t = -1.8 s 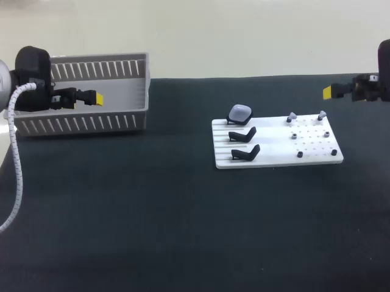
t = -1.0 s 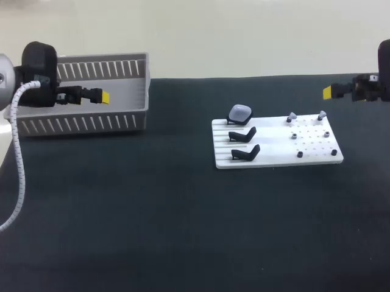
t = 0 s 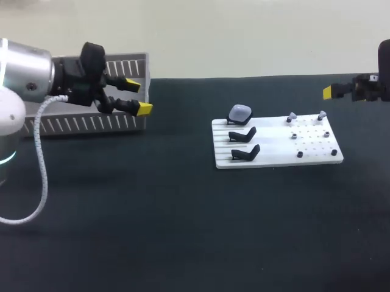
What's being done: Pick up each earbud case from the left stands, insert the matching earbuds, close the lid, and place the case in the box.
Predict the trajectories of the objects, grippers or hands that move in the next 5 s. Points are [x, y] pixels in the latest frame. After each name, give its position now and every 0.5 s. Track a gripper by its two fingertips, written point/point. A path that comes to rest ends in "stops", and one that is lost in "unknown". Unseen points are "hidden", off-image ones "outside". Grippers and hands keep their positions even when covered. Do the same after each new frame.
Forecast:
robot's left gripper: [138, 90]/[149, 110] [156, 89]/[163, 110] [161, 89]/[166, 111] [182, 96]/[185, 118] [199, 100]/[199, 122] [211, 109]/[211, 123] [218, 112]/[218, 126] [223, 111]/[223, 122] [226, 112]/[226, 123] [228, 111]/[228, 121] [231, 112]/[230, 123]

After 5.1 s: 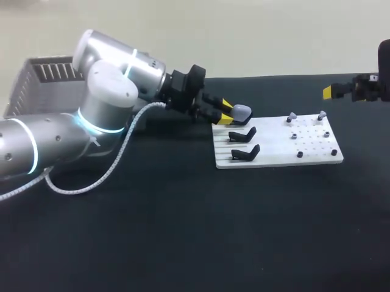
lavender earbud case: [240, 113] [240, 113] [240, 113] [240, 113] [239, 109] [237, 103] [236, 101] [235, 106] stops
robot's left gripper: [232, 112]/[231, 122] [234, 111]/[233, 122] [235, 111]/[234, 122] [238, 113]/[237, 122] [237, 105]/[237, 113] [233, 96]/[231, 103] [235, 101]/[233, 109] [234, 107]/[232, 115] stops
robot's right gripper: [325, 96]/[352, 98] [325, 96]/[352, 98] [325, 96]/[352, 98] [325, 96]/[352, 98] [325, 96]/[352, 98] [325, 96]/[352, 98] [325, 96]/[352, 98] [325, 96]/[352, 98] [325, 96]/[352, 98] [297, 114]/[324, 109] [266, 124]/[294, 115]

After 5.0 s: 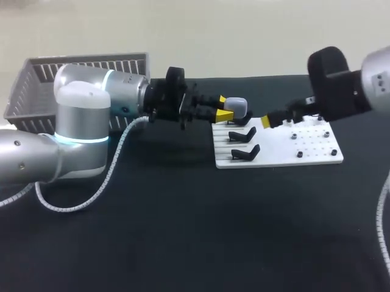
robot's right gripper: [266, 124]/[294, 115] [248, 121]/[279, 114] [240, 118]/[271, 111] [238, 115]/[268, 109] [240, 112]/[270, 108] [250, 98]/[280, 93] [290, 113]/[325, 101] [306, 120]/[338, 105] [309, 119]/[336, 104] [317, 116]/[329, 110] [318, 118]/[328, 112]

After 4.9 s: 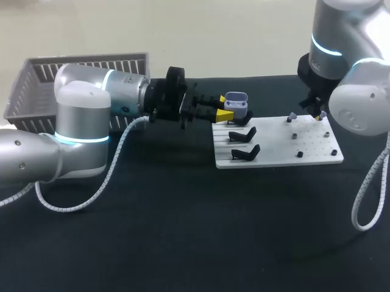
lavender earbud: [322, 114] [322, 114] [322, 114] hidden [315, 111] [298, 111] [279, 109] [268, 101] [257, 93] [248, 87] [248, 89]
robot's right gripper: [318, 118]/[328, 112] [319, 120]/[331, 113] [318, 119]/[329, 113] [321, 118]/[327, 115] [315, 112]/[322, 109] [290, 112]/[298, 110] [277, 108]/[285, 107] [265, 96]/[273, 96] [250, 92]/[258, 93] [244, 86]/[252, 88] [247, 89]/[254, 92]

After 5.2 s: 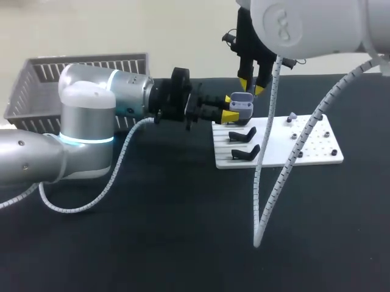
lavender earbud: [251, 91] [250, 92] [249, 92] [244, 96] [243, 100] [245, 103] [247, 105] stops
robot's right gripper: [250, 90]/[257, 94] [247, 93]/[254, 96] [249, 93]/[255, 96] [242, 97]/[249, 100] [243, 100]/[249, 103] [245, 101]/[251, 104] [247, 101]/[253, 104] [246, 103]/[252, 106] [241, 99]/[259, 109] [262, 86]/[296, 108] [290, 87]/[321, 112]

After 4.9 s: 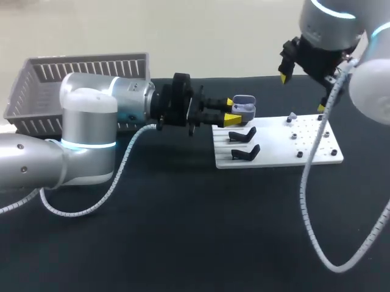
robot's right gripper: [288, 84]/[319, 109] [288, 90]/[319, 111] [287, 88]/[318, 108] [293, 88]/[327, 103] [292, 98]/[326, 101] [290, 95]/[324, 98] [284, 107]/[316, 110] [286, 112]/[310, 115] [287, 116]/[302, 118] [288, 118]/[301, 120] [288, 119]/[298, 120]

